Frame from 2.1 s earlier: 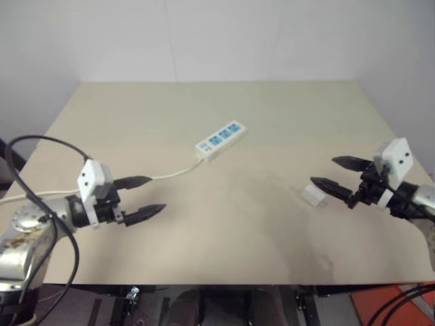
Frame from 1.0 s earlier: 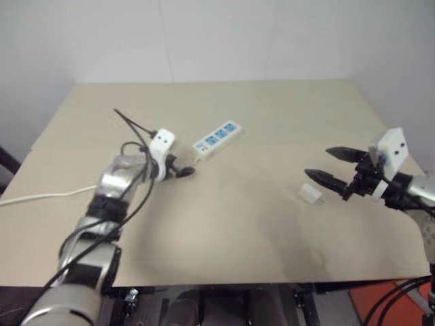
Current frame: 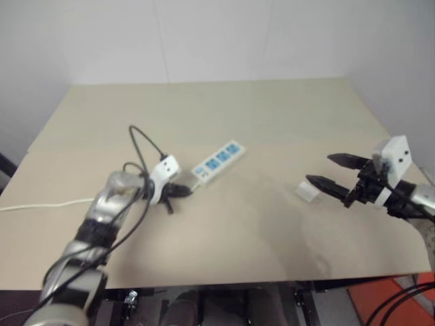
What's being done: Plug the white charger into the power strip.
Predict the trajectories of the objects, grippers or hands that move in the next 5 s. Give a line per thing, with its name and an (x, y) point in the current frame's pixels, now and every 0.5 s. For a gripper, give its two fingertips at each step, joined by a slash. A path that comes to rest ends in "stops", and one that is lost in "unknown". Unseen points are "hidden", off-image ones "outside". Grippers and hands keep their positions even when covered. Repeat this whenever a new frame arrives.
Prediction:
white power strip with blue sockets: (218, 163) (226, 181) (230, 187) (233, 184) (232, 193) (232, 218) (236, 217) (237, 217) (237, 217) (235, 217) (232, 217)
white charger: (313, 194) (313, 194) (313, 194) (313, 194) (313, 194) (313, 194) (313, 194) (313, 194) (305, 184) (262, 173) (215, 190)
left gripper: (190, 190)/(193, 193) (195, 193)/(202, 205) (203, 181)/(215, 204) (210, 182)/(222, 202) (205, 185)/(215, 210) (207, 206)/(210, 233) (210, 205)/(213, 232) (211, 204)/(215, 232) (211, 204)/(215, 232) (210, 204)/(214, 231) (207, 204)/(211, 231)
right gripper: (327, 157)/(305, 177) (325, 155)/(303, 174) (322, 152)/(301, 172) (322, 152)/(300, 173) (320, 155)/(299, 175) (313, 158)/(294, 179) (320, 171)/(303, 191) (314, 179)/(301, 194) (302, 174)/(292, 184) (260, 163)/(252, 173) (212, 181)/(209, 194)

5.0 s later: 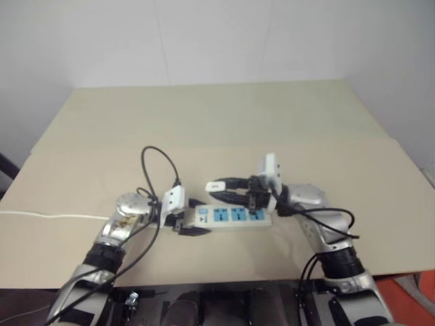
white charger: (215, 190) (213, 196) (214, 200) (213, 200) (213, 202) (214, 203) (216, 205) (217, 206) stops
right gripper: (212, 181)/(209, 194) (210, 187)/(206, 200) (211, 192)/(208, 204) (211, 192)/(207, 205) (211, 193)/(207, 206) (212, 195)/(208, 207) (213, 196)/(210, 208) (214, 197)/(211, 209) (215, 198)/(212, 211) (219, 198)/(216, 224) (217, 198)/(215, 228)

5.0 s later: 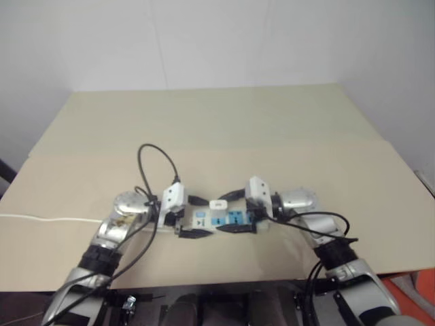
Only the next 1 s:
left gripper: (211, 203)/(214, 234) (195, 197)/(197, 229) (168, 186)/(171, 218)
right gripper: (217, 198)/(215, 228) (248, 186)/(241, 215) (280, 186)/(271, 215)

